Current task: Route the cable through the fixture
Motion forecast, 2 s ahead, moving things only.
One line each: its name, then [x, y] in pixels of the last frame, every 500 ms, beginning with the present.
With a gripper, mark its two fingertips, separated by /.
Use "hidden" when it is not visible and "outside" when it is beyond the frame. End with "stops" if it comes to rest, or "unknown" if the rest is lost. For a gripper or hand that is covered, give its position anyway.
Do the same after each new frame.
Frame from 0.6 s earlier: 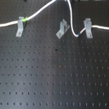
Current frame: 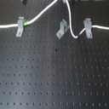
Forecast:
white cable: [55, 20] [56, 22] [56, 23] [56, 23] [56, 24]
robot gripper: [64, 3]/[66, 2] [63, 9]/[65, 7] [62, 12]/[64, 11] [62, 14]/[64, 12] [61, 16]/[63, 15]

